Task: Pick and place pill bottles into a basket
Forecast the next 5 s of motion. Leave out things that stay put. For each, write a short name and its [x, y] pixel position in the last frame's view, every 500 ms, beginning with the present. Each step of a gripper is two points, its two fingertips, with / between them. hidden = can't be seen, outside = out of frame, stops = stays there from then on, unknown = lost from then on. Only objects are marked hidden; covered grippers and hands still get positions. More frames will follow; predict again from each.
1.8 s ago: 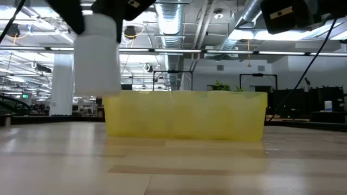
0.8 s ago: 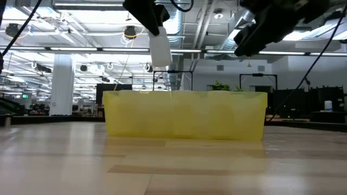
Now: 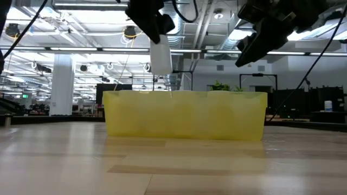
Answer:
white pill bottle: [160, 55] [168, 65] [167, 77] [166, 81] [166, 83] [166, 85] [166, 85] [166, 85] [166, 86] [167, 90] [167, 93]
robot's left gripper: [165, 48]/[158, 42] [173, 57]/[166, 53] [173, 68]/[165, 65] [172, 71]/[163, 69] [173, 72]/[163, 70] [172, 76]/[163, 74] [173, 76]/[163, 74] [173, 75]/[163, 73] [173, 76]/[163, 74] [172, 82]/[162, 80] [173, 81]/[163, 80]

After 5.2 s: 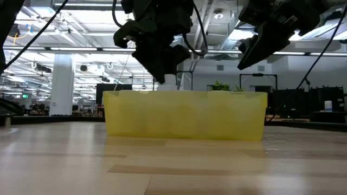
robot's left gripper: [174, 84]/[164, 82] [173, 87]/[163, 85] [174, 87]/[162, 85] [172, 74]/[160, 71] [154, 43]/[149, 39] outside [109, 11]/outside [89, 24]/[76, 10] [87, 48]/[77, 37] [89, 44]/[79, 34] [89, 46]/[80, 35]
robot's right gripper: [244, 65]/[239, 69] [245, 65]/[239, 69] [245, 65]/[239, 69] [242, 63]/[237, 67] [223, 31]/[219, 35] outside outside/[288, 7] [312, 24]/[299, 34] [313, 44]/[301, 51] [312, 45]/[300, 52] [325, 38]/[309, 46]

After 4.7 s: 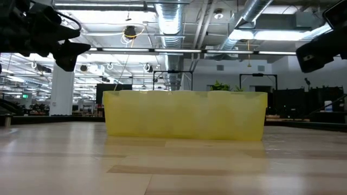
robot's right gripper: [318, 42]/[304, 49] [325, 38]/[309, 47] stops

